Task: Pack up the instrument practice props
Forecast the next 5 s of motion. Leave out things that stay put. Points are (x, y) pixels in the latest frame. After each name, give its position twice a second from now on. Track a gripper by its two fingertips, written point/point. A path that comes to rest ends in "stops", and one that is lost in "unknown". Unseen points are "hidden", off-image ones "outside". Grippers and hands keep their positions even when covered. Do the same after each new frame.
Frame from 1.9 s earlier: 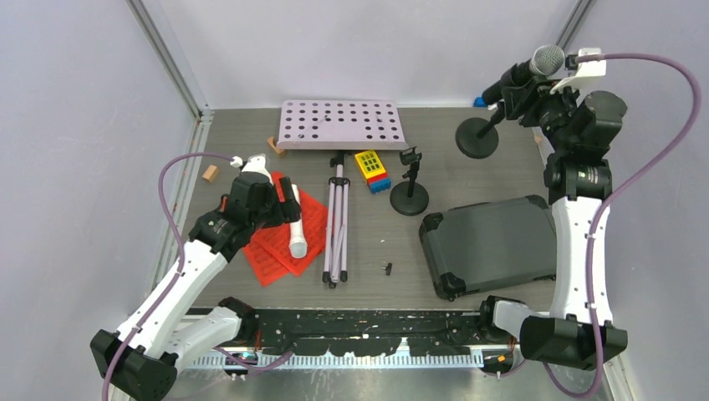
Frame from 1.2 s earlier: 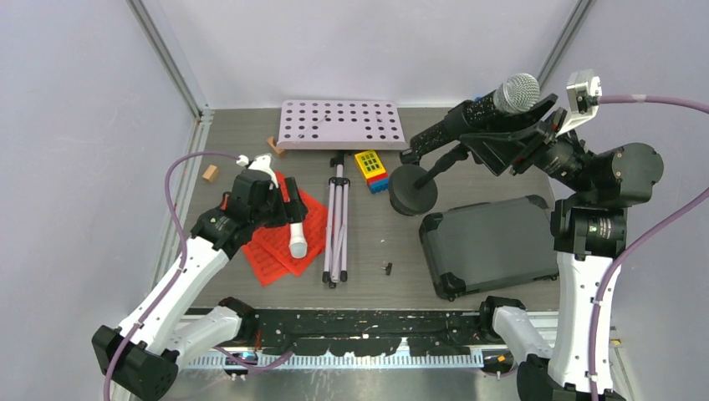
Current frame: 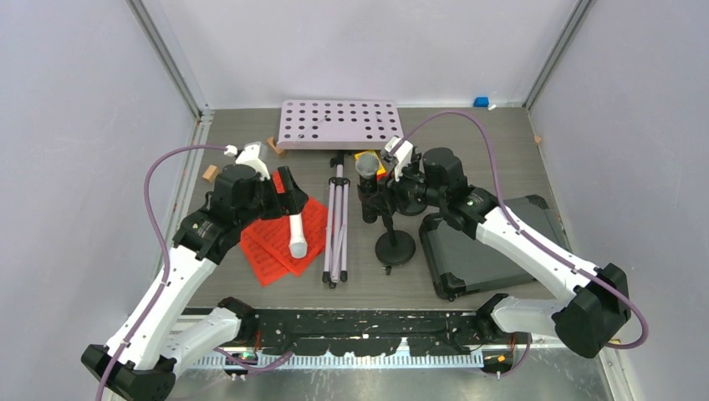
black microphone stand with ring clip: (388, 227) (377, 224) (371, 223) stops
robot's left gripper: (278, 199)/(306, 195) (276, 199)/(305, 195) (281, 197)/(312, 195) (324, 186)/(344, 203) (338, 165)/(350, 197) (353, 167)/(359, 201) (365, 166)/(369, 197) (372, 173)/(374, 193) (376, 175)/(376, 186) (379, 174)/(379, 196) (380, 178)/(380, 193)
robot's right gripper: (368, 200)/(378, 186) (358, 189)/(368, 176) (359, 210)/(369, 190) (370, 219)/(382, 195) (372, 217)/(383, 196) stops

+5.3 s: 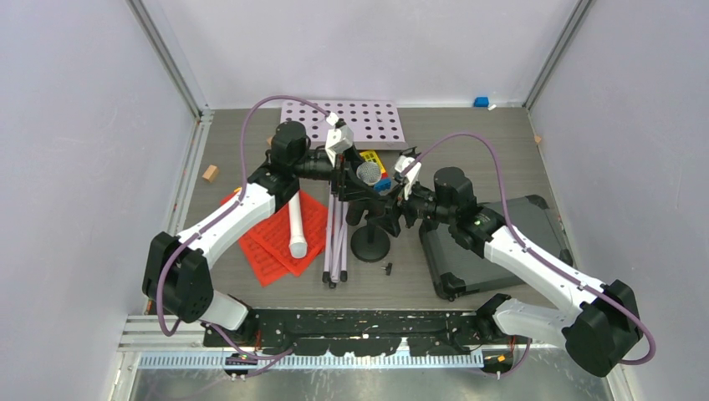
black microphone with silver head: (362, 192) (361, 192) (359, 193) (359, 193) (360, 192) (361, 192) (361, 192) (362, 192) (361, 188) (353, 154) (295, 153)
robot's left gripper: (380, 179)/(380, 194) (380, 181)/(379, 195) (357, 179)/(360, 197) (340, 180)/(341, 181) (349, 170)/(359, 201) (365, 167)/(372, 191) (372, 174)/(374, 189) (372, 174)/(375, 188) (373, 171)/(375, 185) (366, 136)/(369, 156) (298, 128)/(314, 141)
robot's right gripper: (372, 220)/(385, 198) (375, 214)/(381, 204) (373, 217)/(380, 203) (375, 214)/(383, 199) (375, 215)/(383, 199) (375, 215)/(383, 199) (375, 215)/(384, 200) (376, 216)/(388, 196) (381, 208)/(386, 200) (378, 210)/(386, 197) (378, 202)/(389, 188)

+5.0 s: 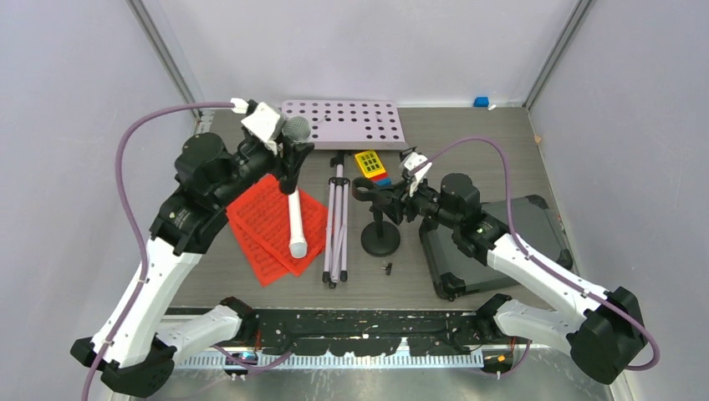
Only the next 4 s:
black microphone with silver head: (292, 153) (274, 191) (277, 211) (286, 219) (288, 222) stops
white toy microphone: (296, 223) (296, 223) (299, 226) (307, 228) (314, 227) stops
robot's left gripper: (297, 129)/(313, 142) (270, 169)/(287, 174) (269, 186)/(282, 185) (278, 201)/(294, 197) (258, 196)/(288, 189) (249, 194)/(281, 188) (238, 215)/(271, 208) stops
robot's right gripper: (378, 202)/(389, 187) (373, 192)/(385, 179) (373, 194)/(389, 179) (377, 191)/(397, 172) (388, 192)/(410, 173) (418, 189)/(448, 189) (434, 202)/(468, 214) (452, 202)/(488, 216) (469, 205)/(504, 221)

